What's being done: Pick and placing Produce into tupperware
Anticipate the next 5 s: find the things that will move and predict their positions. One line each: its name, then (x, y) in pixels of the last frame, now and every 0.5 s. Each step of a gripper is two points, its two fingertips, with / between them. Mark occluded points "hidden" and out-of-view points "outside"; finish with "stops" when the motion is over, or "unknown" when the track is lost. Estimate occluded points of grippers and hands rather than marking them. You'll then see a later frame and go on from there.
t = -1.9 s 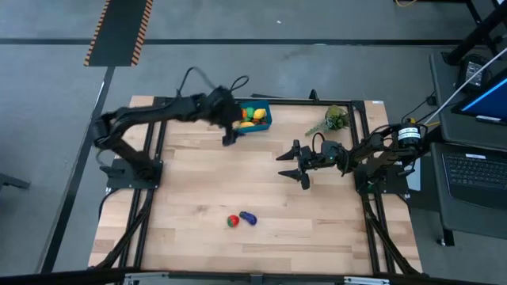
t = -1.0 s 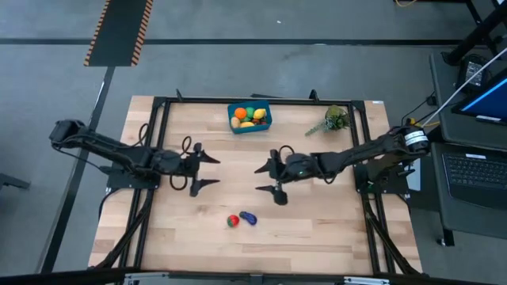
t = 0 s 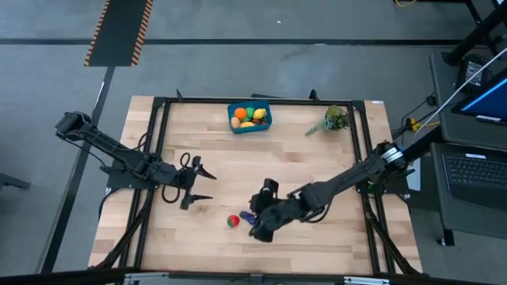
robot's right gripper: (248, 213)/(250, 202) (244, 228)/(247, 217) (246, 229)/(249, 218) (245, 237)/(251, 218) (241, 228)/(247, 210) (237, 226)/(242, 208) (228, 228)/(233, 210) (236, 226)/(241, 208) (243, 224)/(250, 207) (245, 225)/(252, 208) (247, 225)/(254, 209)

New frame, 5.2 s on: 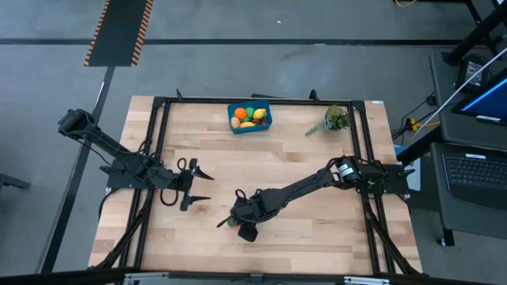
purple toy eggplant: hidden hidden hidden hidden hidden hidden (251, 196) (246, 196) (255, 183) (262, 168) (263, 147)
robot's left gripper: (214, 180)/(211, 198) (214, 180)/(211, 198) (214, 180)/(211, 198) (214, 180)/(211, 198) (214, 180)/(211, 198) (214, 180)/(211, 198) (214, 180)/(211, 198) (214, 180)/(211, 198) (214, 180)/(211, 198) (215, 177)/(213, 194) (217, 166)/(217, 183)
robot's right gripper: (247, 225)/(254, 209) (249, 222)/(255, 209) (252, 218)/(255, 211) (253, 217)/(256, 210) (251, 206)/(254, 199) (263, 187)/(267, 180) (252, 196)/(257, 189) (242, 197)/(247, 190) (250, 186)/(253, 179) (258, 172)/(260, 166) (258, 151)/(259, 144)

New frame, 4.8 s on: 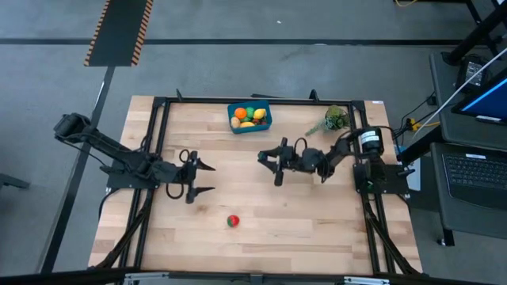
purple toy eggplant: (263, 157) (260, 134) (252, 120) (247, 113) (253, 110) (253, 108) (254, 112) (255, 117) (257, 120) stops
robot's left gripper: (216, 171)/(215, 188) (217, 161)/(218, 177) (216, 153)/(219, 169) (215, 144)/(219, 160) (217, 146)/(220, 162) stops
robot's right gripper: (258, 161)/(260, 154) (258, 137)/(260, 131) (247, 125)/(247, 119) (245, 118)/(245, 111) (251, 114)/(252, 108) (252, 113)/(252, 107) (255, 119)/(256, 114) (256, 122)/(256, 115) (256, 114)/(259, 105) (257, 125)/(260, 116) (279, 144)/(279, 132)

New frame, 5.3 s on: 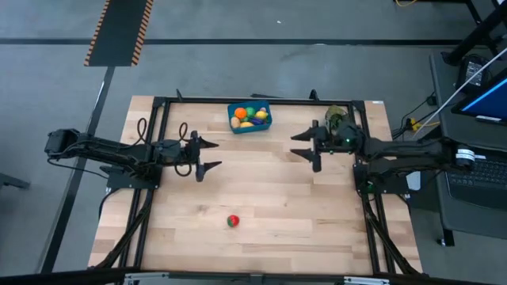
robot's left gripper: (219, 146)/(222, 162) (223, 153)/(224, 169) (225, 171)/(229, 190) (232, 205)/(238, 224) (241, 213)/(248, 232) (231, 208)/(239, 223) (230, 207)/(240, 221) (225, 211)/(234, 225) (228, 213)/(236, 226) stops
robot's right gripper: (290, 151)/(290, 139) (291, 153)/(291, 141) (292, 163)/(290, 152) (294, 175)/(290, 164) (295, 182)/(291, 170) stops

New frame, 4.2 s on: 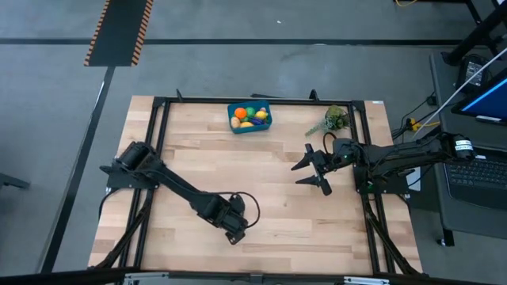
robot's left gripper: (227, 215)/(236, 228) (228, 216)/(237, 229) (231, 212)/(240, 224) (231, 212)/(240, 225) (230, 213)/(237, 223) (232, 215)/(235, 223) (238, 211)/(240, 220) (252, 201)/(254, 211) (257, 189)/(260, 199) (260, 202)/(263, 213) (265, 200)/(266, 211)

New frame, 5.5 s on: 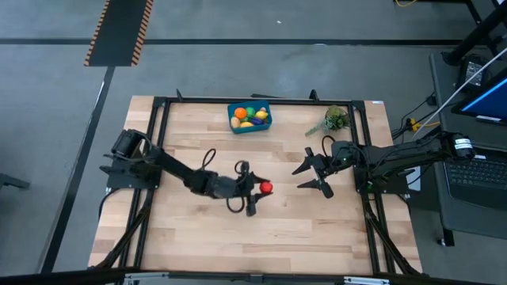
red toy strawberry: (265, 188) (267, 151) (265, 131) (261, 116) (258, 107) (255, 103) (255, 103) (260, 106) (260, 108) (261, 108) hidden
robot's left gripper: (271, 182)/(272, 192) (271, 147)/(274, 155) (268, 128)/(271, 136) (264, 113)/(268, 120) (262, 103)/(265, 109) (257, 100)/(261, 107) (255, 101)/(259, 108) (260, 103)/(263, 110) stops

